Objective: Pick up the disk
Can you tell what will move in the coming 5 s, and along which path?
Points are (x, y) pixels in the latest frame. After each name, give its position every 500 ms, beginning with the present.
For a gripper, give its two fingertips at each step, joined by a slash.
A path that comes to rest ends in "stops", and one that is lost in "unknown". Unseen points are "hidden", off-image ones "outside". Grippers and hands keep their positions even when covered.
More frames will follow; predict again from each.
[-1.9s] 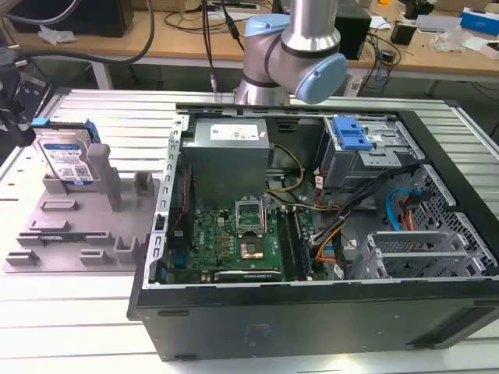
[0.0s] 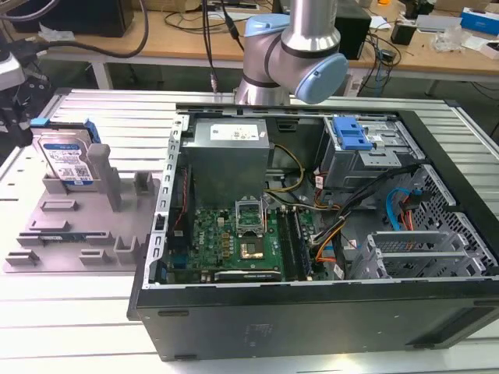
gripper: (27, 144)/(6, 139) (32, 142)/(6, 139) (36, 140)/(6, 140) (40, 137)/(6, 140) (42, 136)/(6, 143) (41, 135)/(6, 146) (41, 134)/(8, 150) (40, 133)/(10, 153) (40, 132)/(13, 153) (40, 131)/(16, 152) (40, 130)/(18, 152)

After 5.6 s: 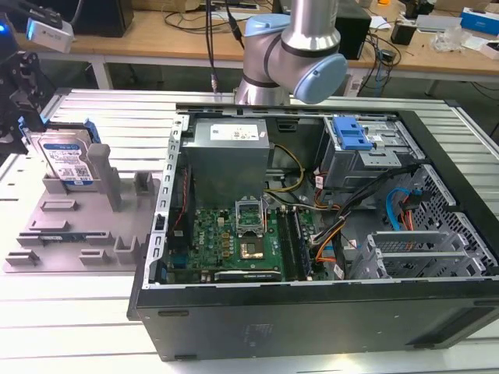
gripper: (41, 129)/(22, 151) (45, 124)/(28, 144) (49, 120)/(33, 140) (55, 111)/(40, 129) (58, 102)/(44, 119) (47, 104)/(33, 120) (43, 105)/(28, 121) stops

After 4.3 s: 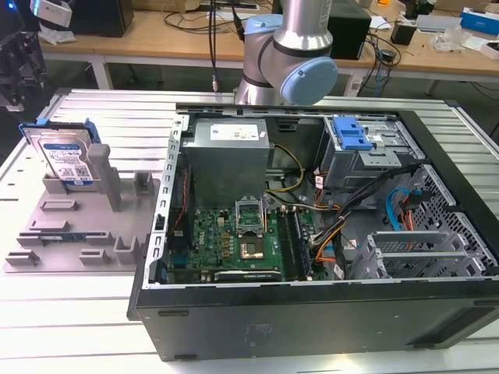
gripper: (42, 106)/(27, 123) (43, 107)/(28, 124) (44, 109)/(29, 126) (46, 111)/(31, 128) (47, 112)/(32, 129) (48, 114)/(33, 131) (49, 116)/(34, 134) (50, 118)/(36, 136) (51, 120)/(37, 138) (52, 122)/(38, 140) (52, 124)/(39, 142)

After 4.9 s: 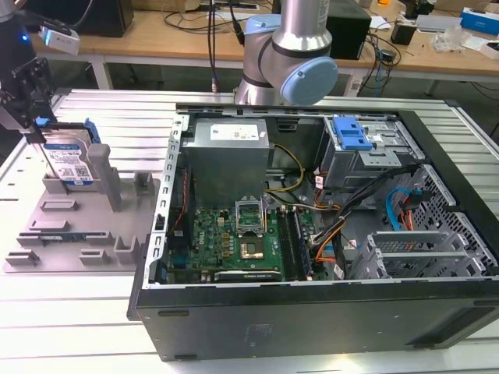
hard disk in blue caddy: (67, 157) (67, 157) (67, 157) (67, 157) (67, 157) (67, 157) (67, 157) (67, 157) (66, 155) (63, 149) (56, 133)
gripper: (52, 123)/(39, 142) (52, 126)/(41, 143) (53, 128)/(43, 144) (53, 130)/(44, 146) (53, 131)/(44, 147) (53, 132)/(44, 148) (52, 134)/(45, 148) (50, 138)/(46, 147) (49, 136)/(45, 146) (45, 129)/(41, 138) (35, 110)/(30, 119)

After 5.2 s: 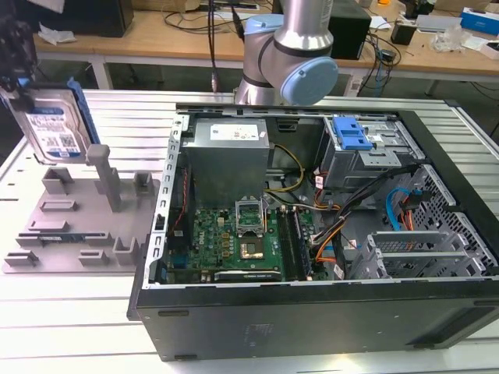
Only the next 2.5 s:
hard disk in blue caddy: (52, 126) (46, 107) (40, 83) (33, 68) (26, 51) (26, 50)
gripper: (30, 101)/(25, 110) (17, 80)/(13, 88) (6, 56)/(2, 65) outside outside outside

